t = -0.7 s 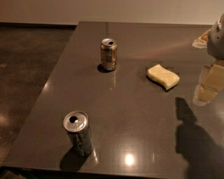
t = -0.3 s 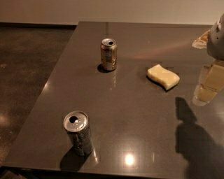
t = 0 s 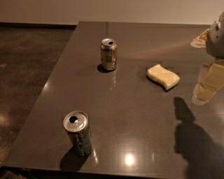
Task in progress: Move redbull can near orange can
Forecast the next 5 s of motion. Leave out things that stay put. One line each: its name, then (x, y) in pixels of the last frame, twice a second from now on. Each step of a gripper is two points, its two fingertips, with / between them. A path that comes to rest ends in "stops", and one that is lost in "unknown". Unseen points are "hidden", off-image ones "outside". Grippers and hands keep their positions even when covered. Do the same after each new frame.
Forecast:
slim silver Red Bull can: (79, 133) (79, 133) (79, 133) (79, 133) (79, 133) (79, 133) (79, 133) (79, 133) (79, 132) (84, 124) (89, 104)
robot gripper with yellow fingers: (191, 44)/(196, 102) (177, 49)/(187, 108) (159, 60)/(172, 124) (139, 72)/(152, 144) (118, 83)/(126, 163) (99, 86)/(95, 168) (86, 89)/(77, 173) (77, 97)/(68, 168) (72, 112)/(64, 144) (76, 103)/(68, 131) (84, 82)/(74, 106)

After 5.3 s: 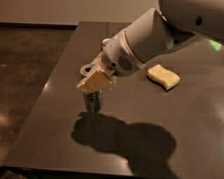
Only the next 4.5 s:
slim silver Red Bull can: (92, 88) (93, 74) (97, 67) (103, 62) (109, 58) (113, 60) (115, 61) (118, 62) (120, 62) (121, 63)
robot gripper with yellow fingers: (89, 66)/(78, 87) (91, 54)/(80, 71) (95, 48)/(85, 63) (101, 45)/(92, 58) (107, 43)/(98, 54) (110, 44)/(101, 55) (113, 45)/(104, 56) (116, 46)/(107, 57) (118, 46)/(109, 56) (118, 47)/(109, 57)

